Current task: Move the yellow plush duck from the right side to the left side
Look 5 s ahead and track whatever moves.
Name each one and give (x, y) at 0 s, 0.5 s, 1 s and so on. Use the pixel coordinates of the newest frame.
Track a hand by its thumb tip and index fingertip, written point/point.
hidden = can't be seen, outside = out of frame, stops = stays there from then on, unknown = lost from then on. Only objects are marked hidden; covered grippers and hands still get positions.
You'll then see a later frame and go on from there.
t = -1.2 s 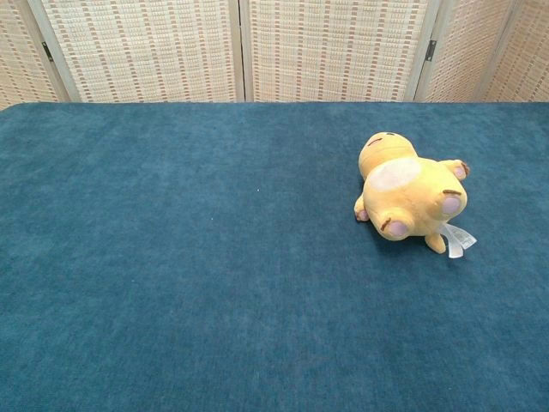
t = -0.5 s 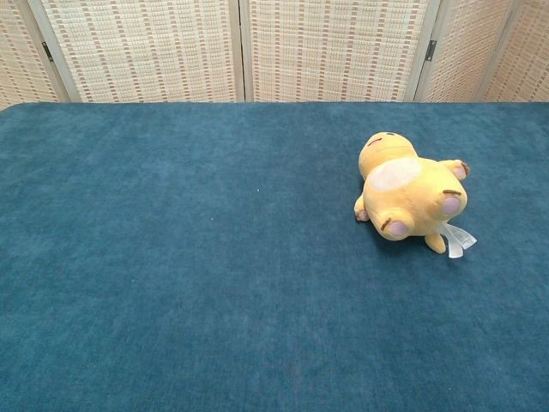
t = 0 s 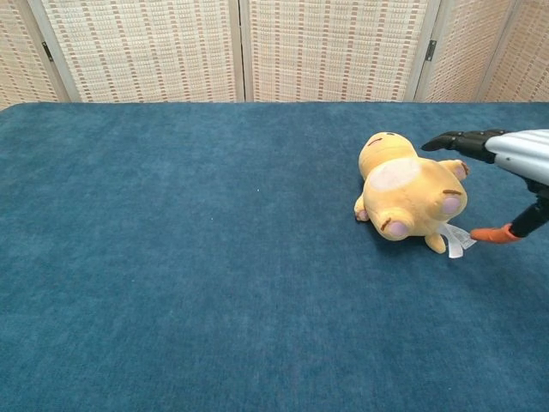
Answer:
yellow plush duck: (412, 190) (408, 185) (366, 179) (235, 216) (157, 267) (159, 275) (163, 275) (163, 275) (163, 275) (163, 275) (154, 279)
right robot hand: (471, 233)/(422, 148) (434, 224)/(398, 156) (386, 206)/(355, 149) (264, 253)/(222, 181) (188, 306)/(143, 238) (207, 308)/(153, 222) (300, 282)/(235, 169) (547, 210)/(498, 106) outside outside outside
left robot hand: outside outside outside outside outside outside outside outside (136, 341)/(175, 185) (181, 340)/(220, 199) (196, 324)/(223, 236)

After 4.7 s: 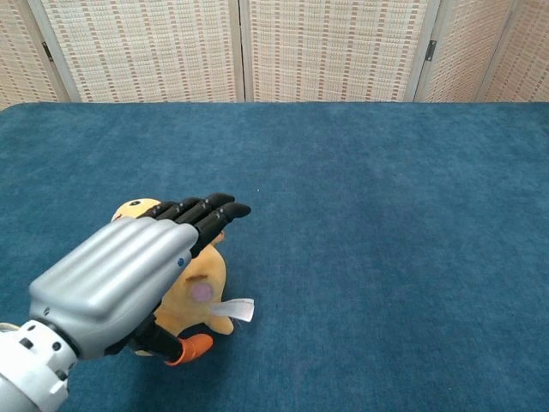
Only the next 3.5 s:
yellow plush duck: (163, 275) (148, 282) (103, 283) (24, 245) (0, 258) (0, 268) stops
left robot hand: (211, 340)/(250, 209) (186, 314)/(205, 253) (140, 301)/(144, 264) (48, 288)/(63, 251) outside (0, 343)/(33, 248) outside outside

